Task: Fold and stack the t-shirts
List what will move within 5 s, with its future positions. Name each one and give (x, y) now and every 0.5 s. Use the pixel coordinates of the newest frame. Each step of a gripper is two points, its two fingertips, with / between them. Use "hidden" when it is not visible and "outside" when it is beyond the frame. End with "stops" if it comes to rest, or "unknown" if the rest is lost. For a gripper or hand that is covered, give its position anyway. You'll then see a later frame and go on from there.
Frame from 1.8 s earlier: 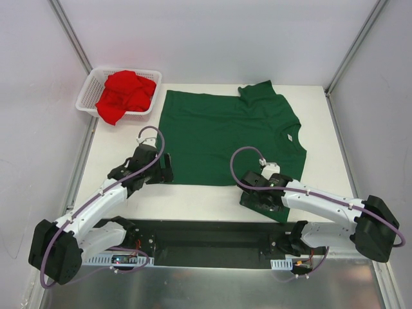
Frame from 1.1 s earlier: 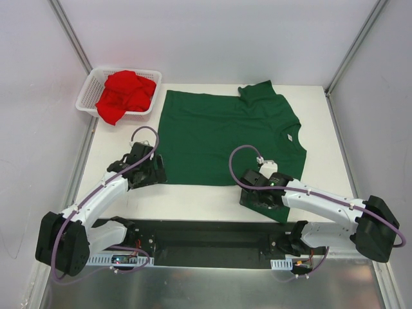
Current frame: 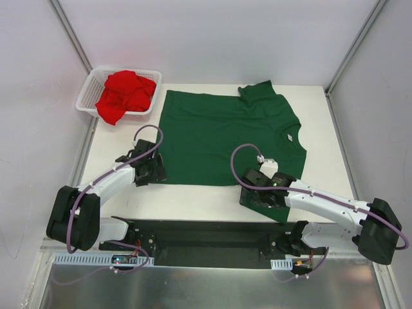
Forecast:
robot's left gripper: (148, 182)/(163, 179) (146, 181)/(161, 177) (149, 179)/(160, 176) (150, 179)/(160, 177) (149, 182)/(159, 180) (149, 181)/(159, 179) (153, 180)/(154, 180) (153, 180)/(154, 180) (149, 174)/(150, 174) (146, 172)/(146, 172) (146, 170)/(146, 170)
robot's right gripper: (246, 199)/(269, 202) (246, 199)/(269, 202) (246, 198)/(269, 202) (246, 197)/(268, 201) (246, 198)/(268, 201) (246, 198)/(269, 201) (246, 198)/(269, 201) (246, 198)/(269, 201) (246, 198)/(269, 201) (253, 203)/(275, 207) (260, 210)/(282, 217)

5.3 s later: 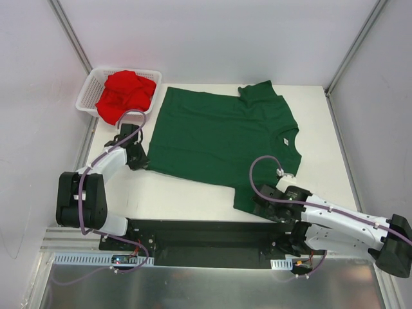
robot's left gripper: (145, 167)/(145, 166) (146, 160)/(147, 160) (146, 157)/(146, 156) stops
robot's right gripper: (260, 210)/(283, 217) (259, 211)/(282, 217) (253, 215)/(275, 219) (247, 214)/(268, 218) (249, 213)/(257, 215) (252, 218)/(270, 220) (258, 220)/(277, 223) (257, 224)/(277, 225) stops

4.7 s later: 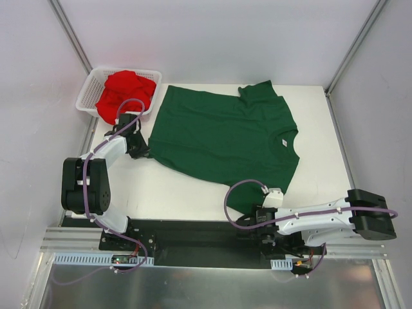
robot's right gripper: (258, 223)/(275, 227) (256, 224)/(274, 228) (259, 225)/(270, 227) (259, 225)/(271, 228) (260, 224)/(271, 227) (258, 223)/(272, 227) (262, 223)/(269, 225) (265, 224)/(265, 224) (261, 218)/(261, 218) (265, 211)/(265, 211) (274, 192)/(274, 192)

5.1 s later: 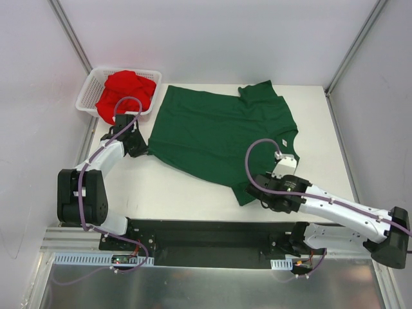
robot's right gripper: (272, 191)/(272, 191) (248, 196)/(248, 196) (246, 196)/(251, 196) (248, 196)/(254, 196) (249, 198)/(254, 198) (247, 198)/(254, 197) (247, 200)/(260, 193) (246, 210)/(258, 200) (238, 208)/(249, 197) (243, 196)/(254, 183) (245, 196)/(256, 184)

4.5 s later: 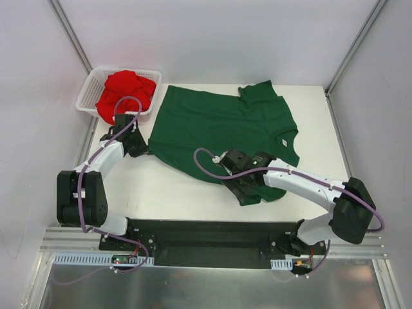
robot's right gripper: (243, 196)/(255, 183) (245, 196)/(256, 184) (246, 198)/(255, 187) (247, 200)/(254, 189) (248, 198)/(253, 192) (248, 200)/(254, 193) (248, 198)/(253, 190) (248, 197)/(253, 191) (250, 196)/(252, 193) (251, 194)/(251, 194) (248, 194)/(252, 190)

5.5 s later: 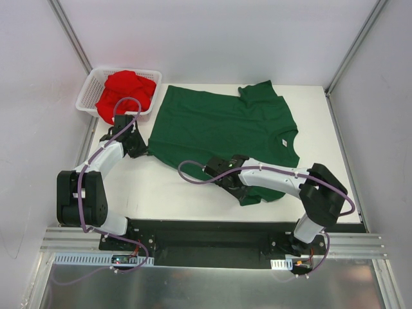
robot's left gripper: (147, 152)/(147, 152) (145, 152)/(145, 152) (145, 152)/(145, 152) (145, 152)/(145, 151) (145, 151)/(145, 151) (145, 151)/(145, 151) (144, 151)/(145, 151) (143, 149)/(143, 149) (138, 149)/(139, 149) (136, 158)/(137, 158) (136, 161)/(137, 161)
robot's right gripper: (245, 195)/(249, 189) (245, 197)/(249, 191) (245, 197)/(249, 191) (247, 196)/(249, 192) (248, 195)/(249, 192) (248, 191)/(248, 191) (248, 179)/(248, 179) (263, 165)/(263, 165) (287, 162)/(287, 162) (309, 161)/(309, 161) (312, 159)/(312, 159)

